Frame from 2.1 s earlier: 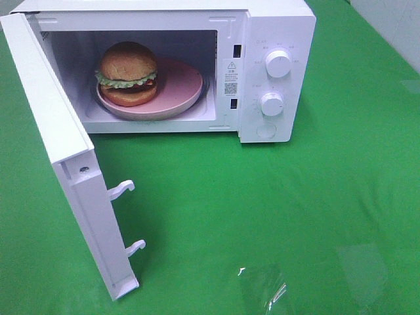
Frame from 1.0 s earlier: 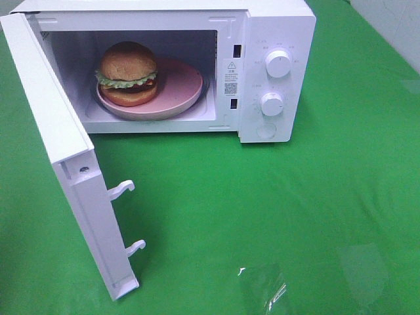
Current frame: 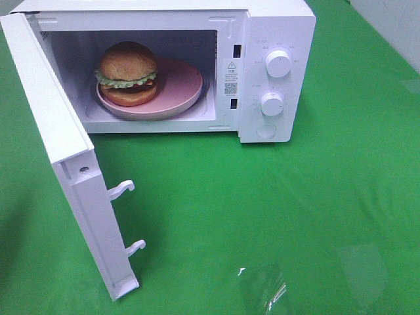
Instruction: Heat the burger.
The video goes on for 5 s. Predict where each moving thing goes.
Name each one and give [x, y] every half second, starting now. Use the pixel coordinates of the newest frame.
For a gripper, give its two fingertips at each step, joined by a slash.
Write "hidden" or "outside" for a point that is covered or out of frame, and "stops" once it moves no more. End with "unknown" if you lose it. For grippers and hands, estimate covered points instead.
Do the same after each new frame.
white microwave door: [67, 151] [67, 151] [82, 142] [110, 120] [126, 100] [132, 90] [132, 87] [132, 85] [132, 84] [132, 83] [132, 81]
left gripper: outside outside [47, 130]/[45, 123] [88, 125]/[86, 119] [134, 113]/[132, 107] [167, 104]/[165, 98] [192, 97]/[190, 91] [216, 90]/[213, 85] [231, 83]/[228, 79] [243, 80]/[239, 76] [238, 81]/[229, 74]

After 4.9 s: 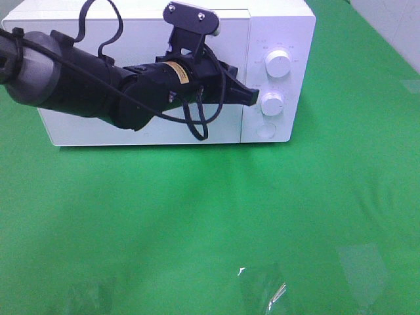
left gripper: [237, 72]/[233, 68] [243, 121]/[211, 102] [249, 170]/[189, 136] [255, 220]/[167, 171] [182, 243]/[104, 183] [89, 161]/[43, 132] outside outside outside outside outside

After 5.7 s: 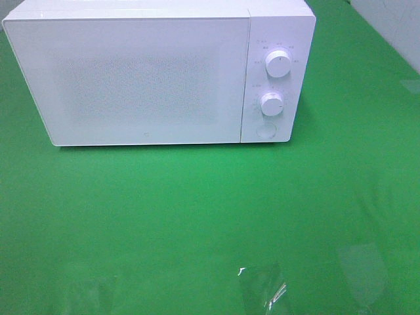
right gripper: outside outside outside outside outside outside outside [398, 71]/[416, 70] [354, 90]/[394, 90] [311, 109]/[372, 111] [290, 117]/[358, 119]

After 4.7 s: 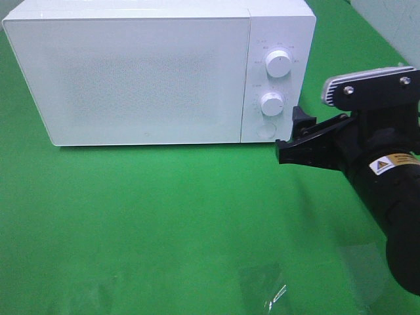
right gripper: [297, 114]/[364, 116] [284, 120]/[354, 121] [272, 126]/[343, 127] [264, 119]/[330, 120] [257, 109]/[316, 110] [256, 106]/[307, 107] [256, 105]/[300, 106] [257, 104]/[292, 105] [260, 104]/[284, 104] [264, 98]/[281, 111] [269, 95]/[274, 114]

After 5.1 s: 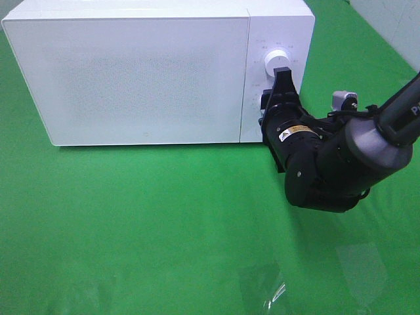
right gripper: [270, 94]/[273, 115] [270, 94]/[273, 115] [270, 94]/[273, 115] [268, 98]/[271, 115] [258, 118]/[262, 116] [248, 137]/[253, 117] [248, 158]/[256, 124] [286, 187]/[308, 152] [324, 215]/[360, 181] outside outside

